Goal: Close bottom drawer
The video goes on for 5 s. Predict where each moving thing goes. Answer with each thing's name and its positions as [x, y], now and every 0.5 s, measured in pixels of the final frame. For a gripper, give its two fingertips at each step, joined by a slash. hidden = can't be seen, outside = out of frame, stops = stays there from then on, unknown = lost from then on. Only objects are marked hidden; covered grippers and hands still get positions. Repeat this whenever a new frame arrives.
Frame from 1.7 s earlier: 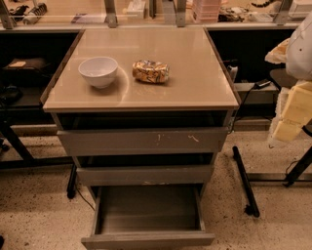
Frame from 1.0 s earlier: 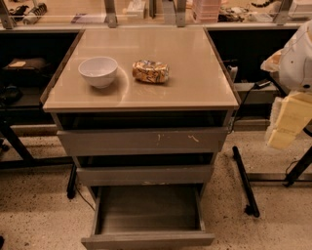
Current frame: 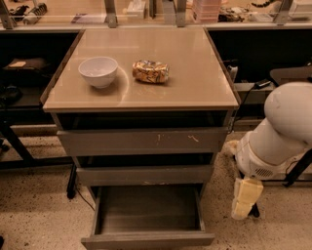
robot gripper with yellow padded fingers: [227, 145]/[236, 217] [220, 166]/[230, 225] [217, 191]/[223, 222] [218, 200]/[221, 212] [212, 211]/[214, 217] [206, 228]/[209, 233] [203, 235]/[205, 240] [201, 237]/[204, 241] [201, 239]/[203, 243] [199, 242]/[201, 247] [196, 238]/[198, 242]

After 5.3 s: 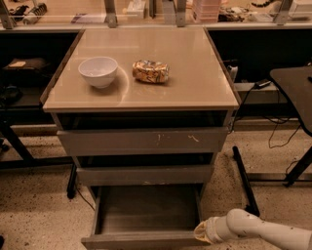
gray wooden drawer: [148, 216] [148, 216] [148, 216] [148, 216] [148, 216] [148, 216] [148, 216] [148, 216] [148, 216] [148, 213] [148, 202]
robot gripper with yellow padded fingers: [194, 233]/[196, 237] [192, 233]/[194, 238] [190, 234]/[192, 239] [190, 236]/[192, 241] [191, 241]/[193, 246] [191, 245]/[193, 248] [190, 248]/[192, 248] [190, 248]/[192, 248] [190, 248]/[192, 248] [189, 239]/[195, 248] [190, 226]/[196, 248]

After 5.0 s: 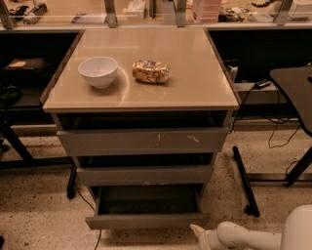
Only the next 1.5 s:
gray wooden drawer: [148, 202] [148, 191] [147, 187] [147, 185]
robot gripper with yellow padded fingers: [190, 226]/[196, 248] [183, 215]/[187, 241] [180, 210]/[182, 226] [179, 208]/[181, 219]

